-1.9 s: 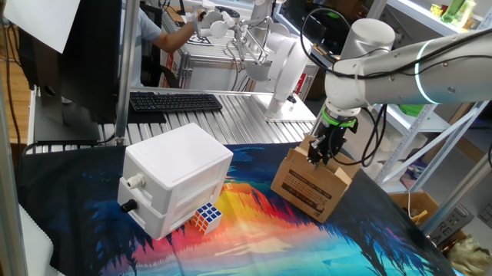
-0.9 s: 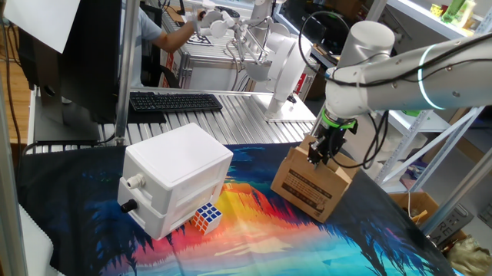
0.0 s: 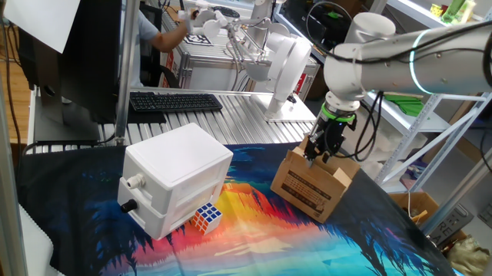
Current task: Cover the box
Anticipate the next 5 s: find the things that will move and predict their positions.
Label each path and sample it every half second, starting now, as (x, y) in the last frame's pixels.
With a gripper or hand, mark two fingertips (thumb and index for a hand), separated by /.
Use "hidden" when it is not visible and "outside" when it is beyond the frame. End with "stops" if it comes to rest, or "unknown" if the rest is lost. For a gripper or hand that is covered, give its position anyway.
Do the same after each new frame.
human hand on the right: (193, 14)/(198, 10) (183, 14)/(189, 10) (180, 15)/(185, 11) stops

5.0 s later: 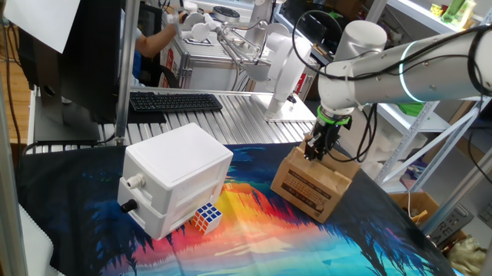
human hand on the right: (181, 18)/(186, 13) (181, 20)/(186, 15) (181, 21)/(186, 16) (182, 18)/(187, 13) (183, 14)/(189, 11) (184, 14)/(190, 10) (182, 13)/(188, 9) (175, 18)/(181, 14) (176, 27)/(182, 23) (176, 25)/(182, 21) (177, 21)/(183, 17)
gripper: (309, 164)/(317, 160) (307, 166)/(315, 162) (306, 167)/(315, 163) (303, 168)/(316, 162) (308, 161)/(321, 155) (312, 158)/(324, 152) (314, 158)/(326, 152) (312, 155)/(326, 152) (312, 154)/(326, 153) (312, 155)/(326, 153) (312, 145)/(324, 141)

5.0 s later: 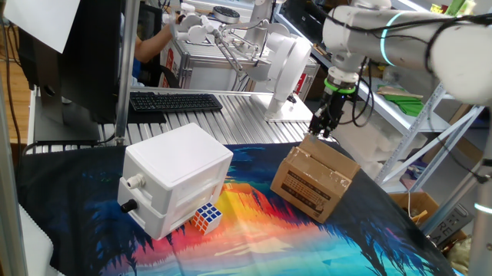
human hand on the right: (177, 21)/(183, 17) (178, 23)/(184, 19) (177, 24)/(183, 21) (176, 26)/(182, 22) (176, 27)/(182, 23) (176, 28)/(182, 23) (177, 26)/(183, 22) (178, 25)/(184, 21) (177, 28)/(183, 25) (177, 30)/(183, 26) (176, 33)/(182, 30)
gripper: (311, 142)/(323, 138) (311, 144)/(322, 140) (310, 148)/(321, 144) (309, 151)/(322, 148) (310, 155)/(323, 153) (310, 155)/(323, 154) (312, 154)/(326, 155) (314, 154)/(327, 154) (313, 159)/(326, 158) (312, 162)/(325, 162) (310, 167)/(323, 166)

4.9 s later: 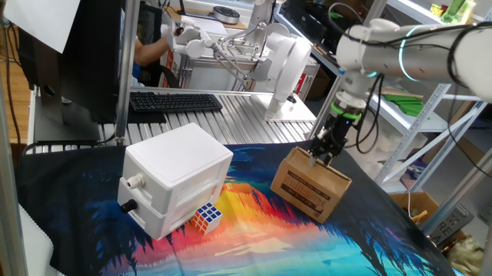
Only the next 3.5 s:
human hand on the right: (176, 33)/(182, 29) (176, 35)/(182, 31) (175, 36)/(182, 32) (175, 35)/(181, 32) (175, 34)/(181, 30) (176, 31)/(182, 27) (179, 27)/(185, 22) (180, 25)/(186, 20)
human hand on the left: outside outside outside outside outside (172, 75)/(181, 77) (182, 83)/(192, 89) (188, 89)/(200, 97)
gripper: (310, 166)/(323, 165) (310, 168)/(320, 167) (311, 171)/(316, 170) (310, 170)/(315, 170) (310, 169)/(314, 168) (311, 166)/(320, 166) (316, 161)/(326, 161) (327, 153)/(338, 154)

